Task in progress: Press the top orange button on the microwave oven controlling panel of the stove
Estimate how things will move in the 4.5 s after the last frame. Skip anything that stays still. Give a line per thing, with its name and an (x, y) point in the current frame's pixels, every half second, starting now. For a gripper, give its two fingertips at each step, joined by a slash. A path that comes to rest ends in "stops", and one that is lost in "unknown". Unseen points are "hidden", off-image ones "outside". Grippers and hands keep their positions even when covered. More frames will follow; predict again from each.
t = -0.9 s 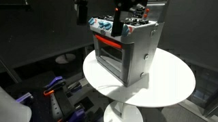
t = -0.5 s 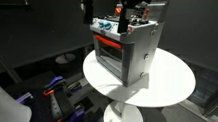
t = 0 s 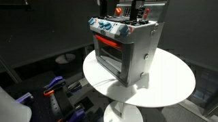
black two-finger gripper: (103, 17)/(133, 20) (120, 11)/(145, 10) (129, 10)/(151, 10) (136, 10)/(156, 10) (144, 10)/(162, 11) (144, 11)/(162, 12) (144, 12)/(162, 12) (141, 10)/(161, 10) (136, 4)/(158, 3) outside

